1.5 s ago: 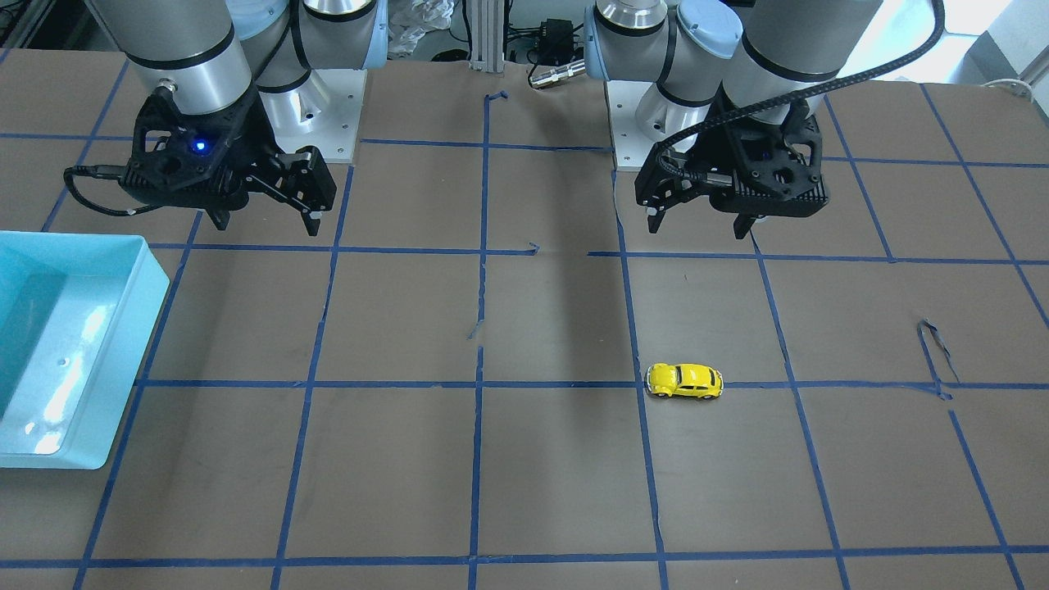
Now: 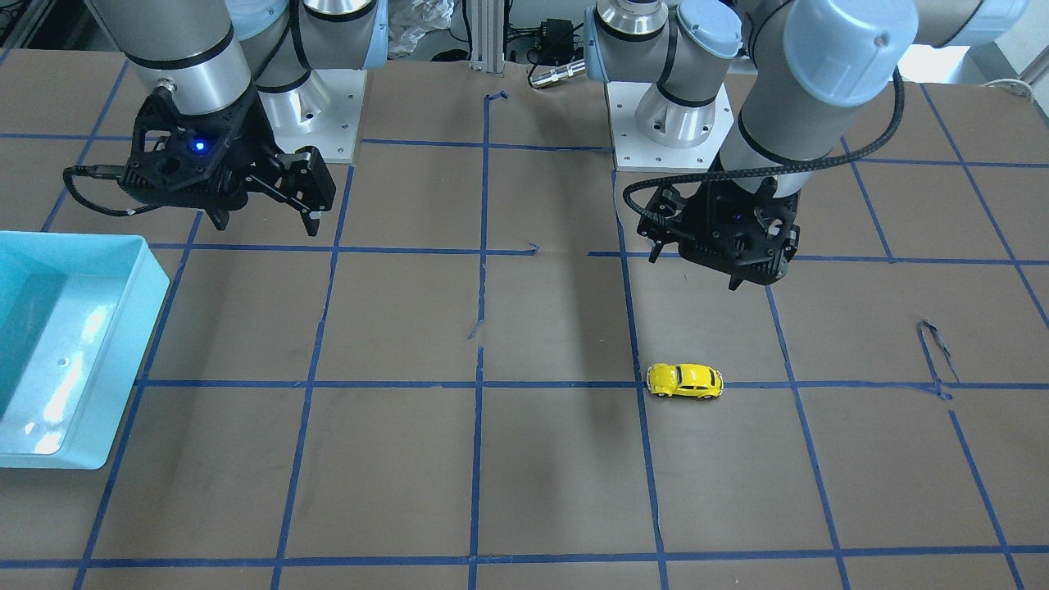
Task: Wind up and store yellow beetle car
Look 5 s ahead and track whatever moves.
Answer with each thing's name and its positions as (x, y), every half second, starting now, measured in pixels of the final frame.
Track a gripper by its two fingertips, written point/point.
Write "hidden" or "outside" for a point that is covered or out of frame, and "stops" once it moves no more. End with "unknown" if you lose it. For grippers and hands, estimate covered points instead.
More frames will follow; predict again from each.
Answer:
yellow beetle toy car: (684, 380) (684, 380) (684, 380) (684, 380) (684, 380) (684, 380) (684, 380) (684, 380) (692, 381) (704, 381) (717, 382)
robot's left gripper: (729, 279)/(656, 256) (724, 345)/(664, 308) (716, 365)/(673, 317) (706, 396)/(684, 346) (693, 406)/(686, 355) (686, 401)/(684, 351) (685, 396)/(683, 353) (684, 392)/(682, 358) (691, 389)/(689, 363) (702, 390)/(699, 364) (718, 392)/(714, 366)

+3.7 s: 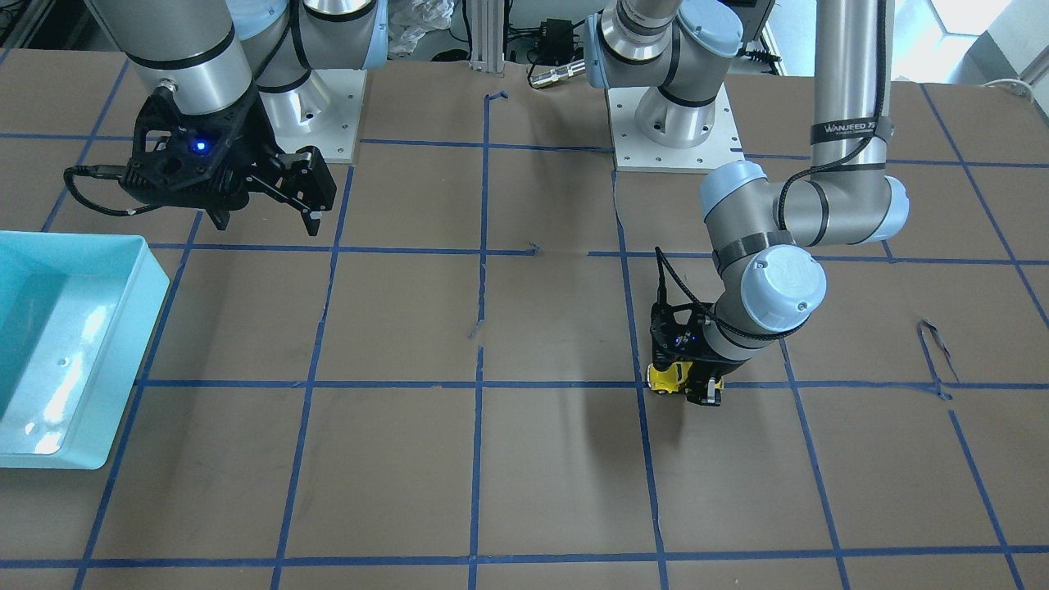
yellow beetle toy car: (684, 380) (696, 381) (709, 381) (721, 382) (742, 384) (749, 385) (732, 385) (645, 381) (473, 371) (365, 366) (309, 364)
robot's left gripper: (684, 388)/(682, 363) (697, 389)/(695, 364) (707, 390)/(704, 365) (724, 392)/(720, 367) (745, 396)/(741, 371) (757, 397)/(753, 372) (765, 404)/(757, 364) (774, 412)/(762, 357) (775, 412)/(763, 356) (776, 408)/(761, 353) (767, 389)/(745, 333)

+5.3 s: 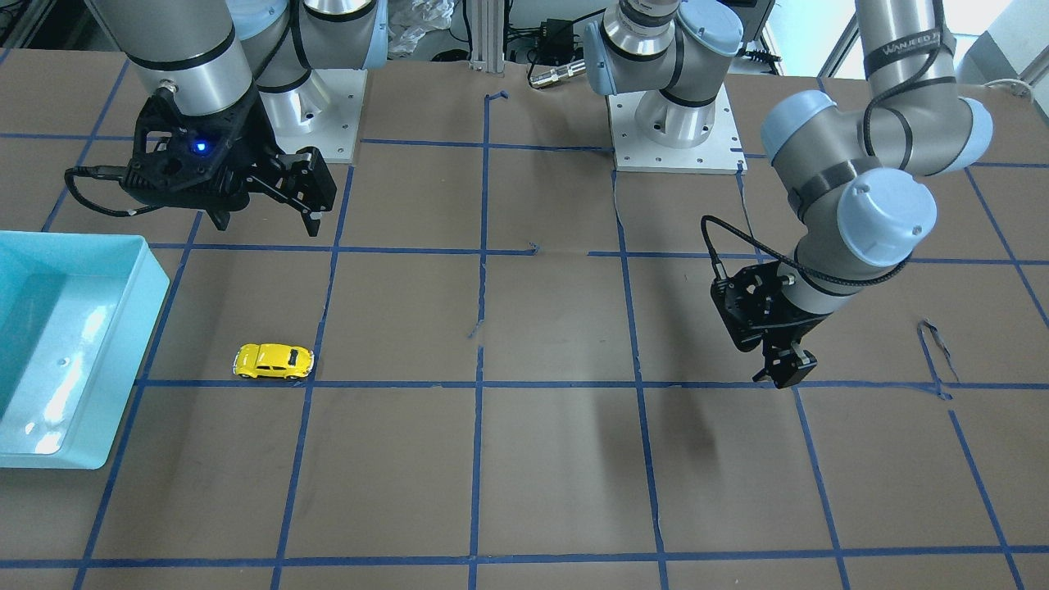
yellow beetle toy car: (274, 362) (274, 362) (274, 362) (274, 362) (274, 362) (274, 362) (274, 362) (274, 362) (264, 360) (249, 357) (219, 352)
robot's left gripper: (749, 365)/(716, 309) (715, 297)/(659, 248) (718, 241)/(642, 209) (737, 205)/(656, 189) (766, 203)/(688, 199) stops
robot's right gripper: (310, 230)/(227, 224) (310, 223)/(227, 217) (318, 203)/(238, 196) (329, 218)/(255, 218) (317, 258)/(256, 288) (283, 294)/(237, 340) (283, 329)/(253, 381) (289, 334)/(261, 386) (288, 337)/(267, 379) (278, 348)/(266, 374) (224, 326)/(209, 356)

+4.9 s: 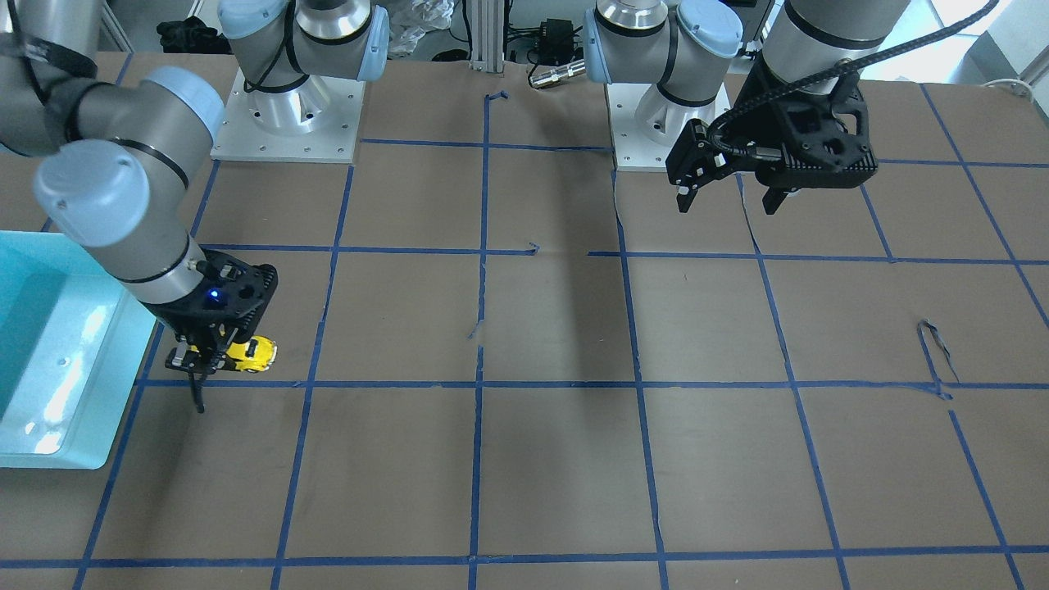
yellow beetle toy car: (236, 354) (141, 342) (46, 330) (23, 335) (46, 346) (52, 347) (59, 347) stops
robot's right gripper: (240, 335)/(225, 363) (113, 297)/(90, 329) (5, 291)/outside (19, 326)/(0, 354) (58, 334)/(42, 360) (65, 324)/(45, 360) (44, 268)/(2, 326) (19, 186)/outside (90, 139)/(4, 191) (190, 151)/(98, 174) (249, 175)/(158, 173)

